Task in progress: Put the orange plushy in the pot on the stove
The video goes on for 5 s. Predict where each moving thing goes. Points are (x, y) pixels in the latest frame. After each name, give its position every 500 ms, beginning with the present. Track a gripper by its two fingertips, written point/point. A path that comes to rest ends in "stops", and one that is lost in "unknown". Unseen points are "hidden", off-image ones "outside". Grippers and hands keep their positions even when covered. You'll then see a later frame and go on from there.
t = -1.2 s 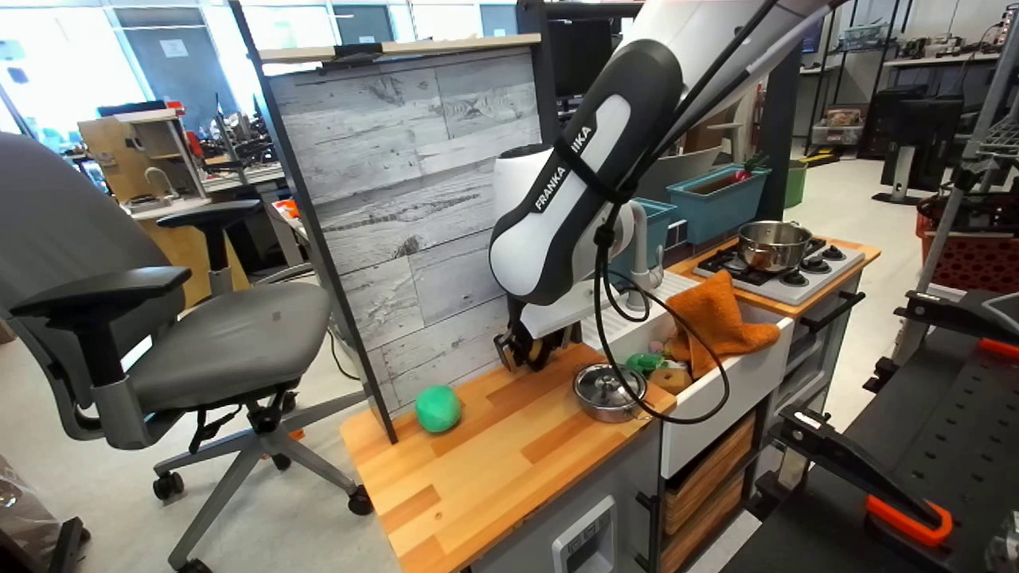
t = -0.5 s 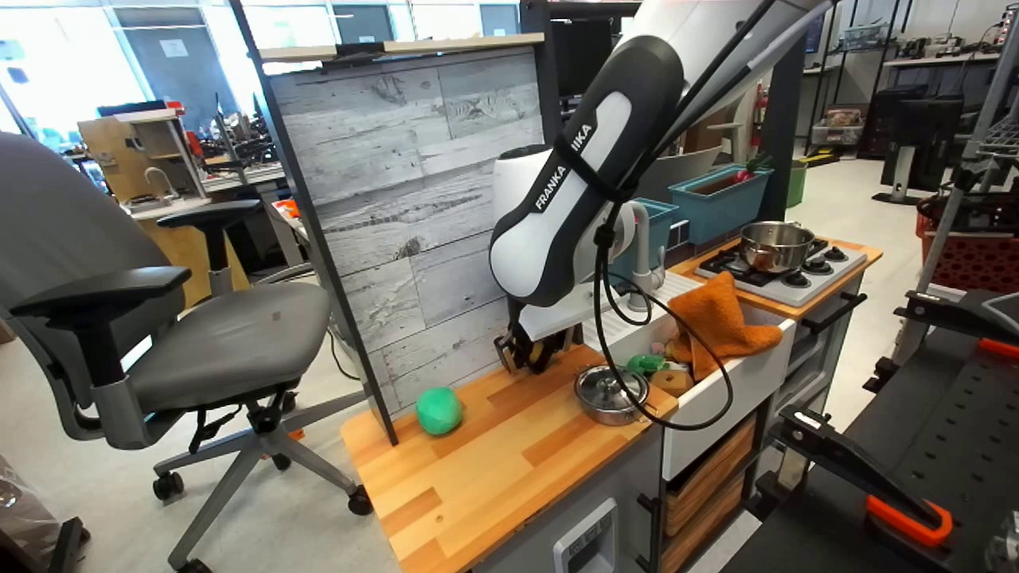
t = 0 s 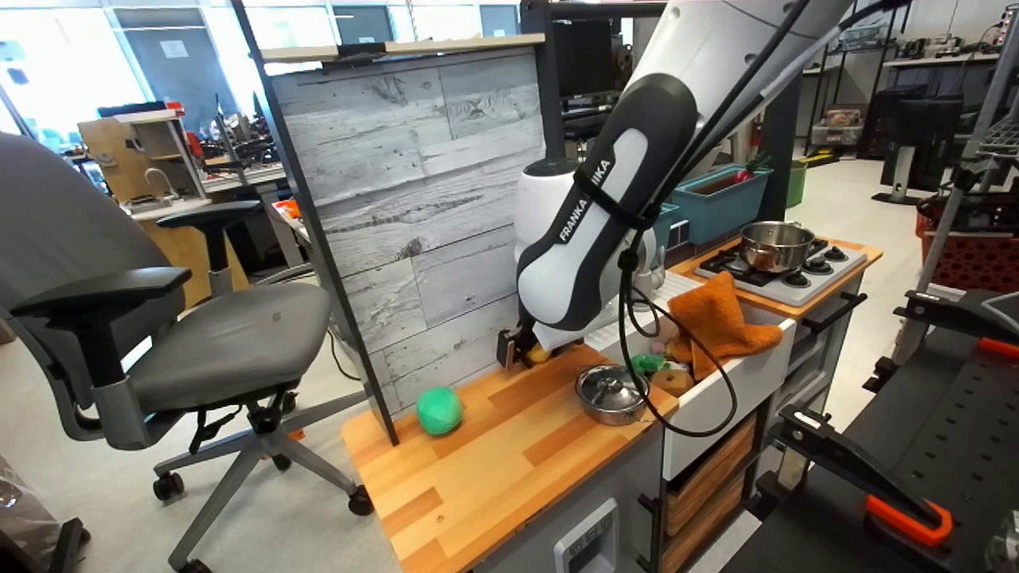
round orange plushy: (540, 345) (544, 345) (548, 344) (568, 341) (615, 326) (655, 274) (692, 224) (732, 195) (753, 193) (762, 201) (771, 209)
gripper: (552, 356)/(526, 369) (544, 344)/(511, 364) (543, 349)/(532, 356) (561, 356)/(561, 356) (620, 354)/(620, 354) (658, 302)/(658, 302) (691, 253)/(691, 253) (734, 218)/(734, 218) (758, 213)/(758, 213) (795, 236)/(795, 236) (792, 230)/(780, 225)

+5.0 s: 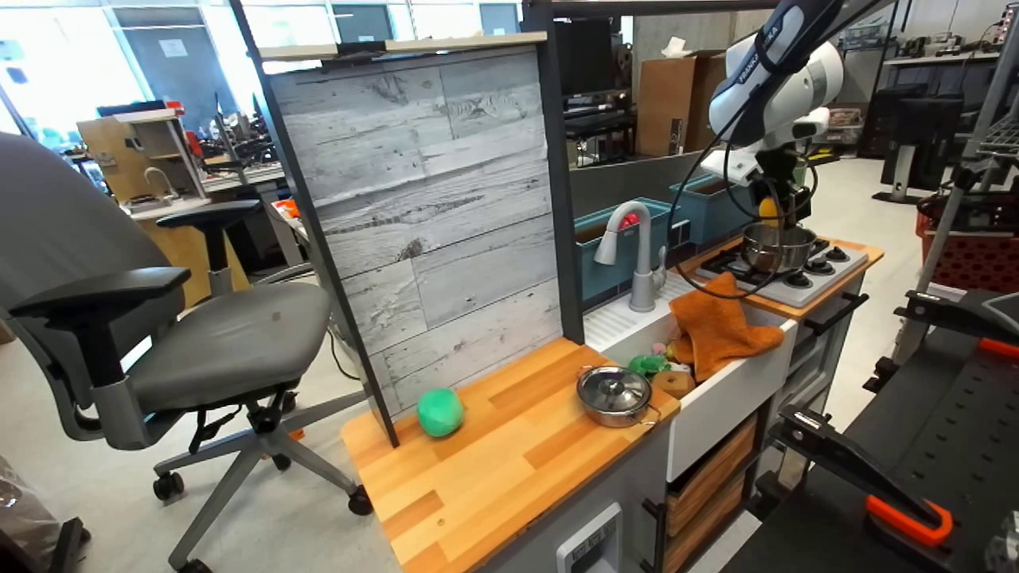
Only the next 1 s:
round orange plushy: (771, 209) (769, 226) (768, 244)
gripper: (792, 230)/(780, 225) (781, 226)/(756, 214) (773, 231)/(746, 217)

